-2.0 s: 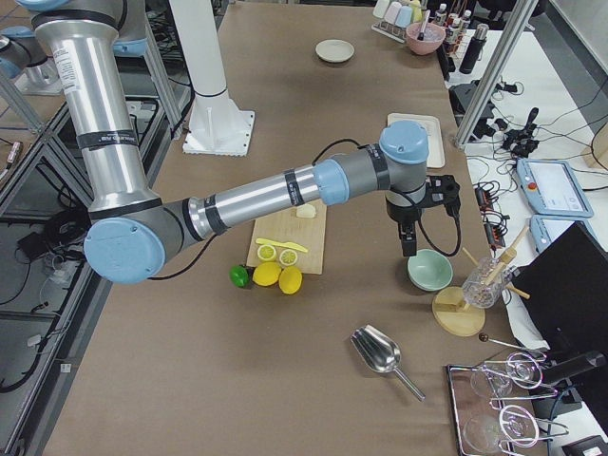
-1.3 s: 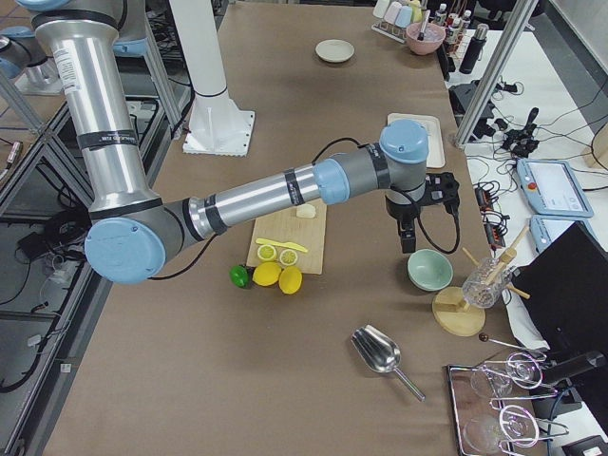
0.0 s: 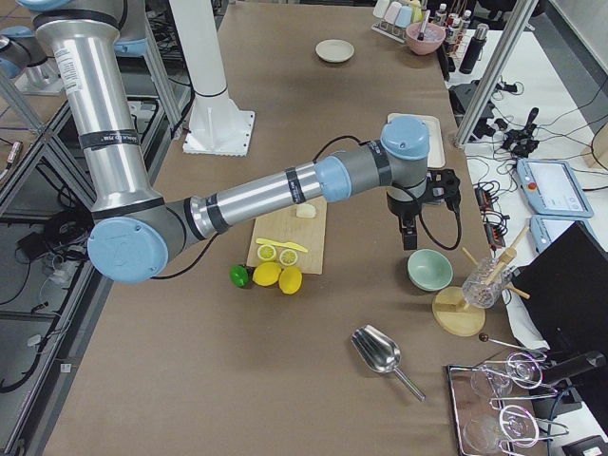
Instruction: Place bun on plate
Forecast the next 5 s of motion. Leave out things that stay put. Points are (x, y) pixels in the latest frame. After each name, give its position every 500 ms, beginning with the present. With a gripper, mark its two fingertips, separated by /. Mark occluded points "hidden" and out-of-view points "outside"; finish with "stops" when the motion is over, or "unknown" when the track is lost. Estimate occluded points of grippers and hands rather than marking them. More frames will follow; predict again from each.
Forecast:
round cream plate: (334, 50) (334, 50) (334, 50) (334, 50) (334, 50) (334, 50) (334, 50) (334, 50) (339, 52) (349, 56) (362, 58)
robot's left gripper: outside outside outside (372, 3)/(370, 10) (362, 15)/(359, 22) (355, 29)/(350, 36) (351, 38)/(345, 45) (350, 41)/(345, 47) (347, 46)/(346, 47) (356, 43)/(356, 43) (371, 38)/(371, 38)
robot's right gripper: (404, 216)/(408, 247) (401, 216)/(406, 247) (401, 214)/(406, 244) (404, 206)/(411, 236) (403, 202)/(410, 230) (403, 201)/(412, 228) (402, 200)/(411, 227) (403, 198)/(412, 225) (407, 195)/(417, 221) stops

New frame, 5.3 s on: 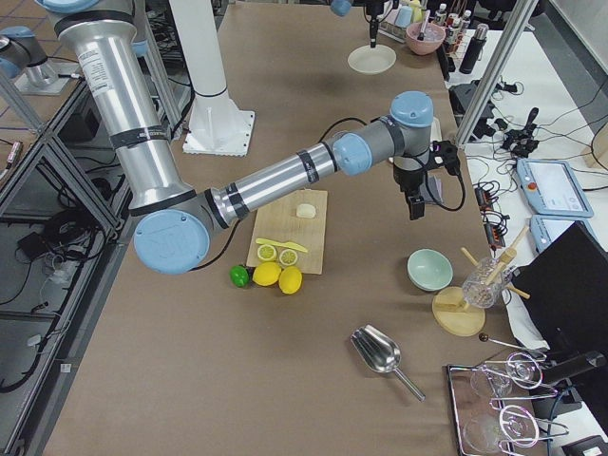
round cream plate: (371, 59) (352, 85) (332, 111) (316, 132) stops
robot's left gripper: (372, 48)/(372, 48) (354, 79)/(354, 79) (331, 105)/(331, 106) (318, 115)/(317, 117) (329, 104)/(324, 111) (364, 70)/(361, 76) (389, 39)/(386, 46) (397, 28)/(393, 36) stops
robot's right gripper: (405, 192)/(414, 218) (404, 188)/(413, 213) (404, 188)/(412, 213) (398, 190)/(406, 216) (394, 185)/(403, 211) (377, 176)/(387, 200) (355, 175)/(363, 197) (331, 194)/(337, 215) (320, 198)/(322, 219) (315, 198)/(316, 218) (308, 202)/(309, 223)

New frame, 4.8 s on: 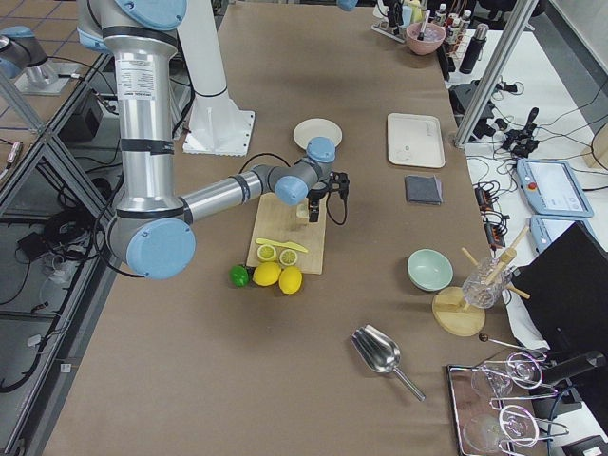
pale bun: (306, 211) (306, 211) (316, 202) (334, 170) (349, 123) (335, 120) (323, 120) (321, 127) stops
robot's left gripper: (400, 26)/(396, 35) (401, 25)/(397, 35) (403, 22)/(398, 32) (400, 16)/(397, 25) (398, 17)/(395, 26) (398, 18)/(395, 27) (399, 18)/(396, 27) (401, 12)/(399, 21) (402, 7)/(401, 17) outside/(405, 6) outside
robot's right gripper: (311, 199)/(312, 221) (307, 203)/(307, 222) (314, 205)/(314, 210) (344, 168)/(345, 171) (351, 122)/(352, 124) (338, 117)/(339, 119) (325, 121)/(326, 123) (318, 117)/(325, 131) (323, 115)/(331, 132) (355, 118)/(362, 136) (390, 135)/(402, 155)

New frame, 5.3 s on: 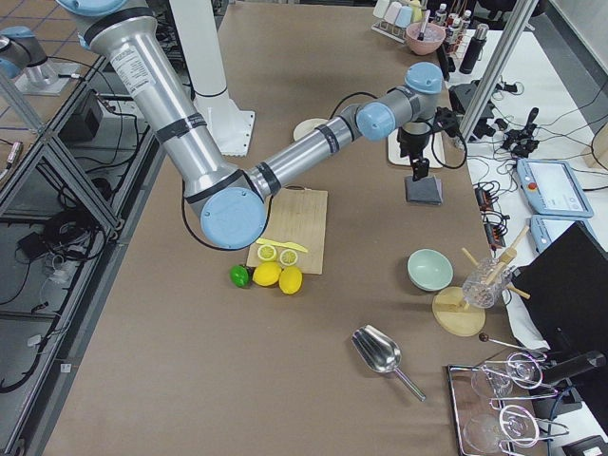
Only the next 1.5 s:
robot's right gripper: (404, 159)/(416, 181) (412, 197)/(422, 223) (408, 217)/(416, 245) (406, 225)/(413, 254)

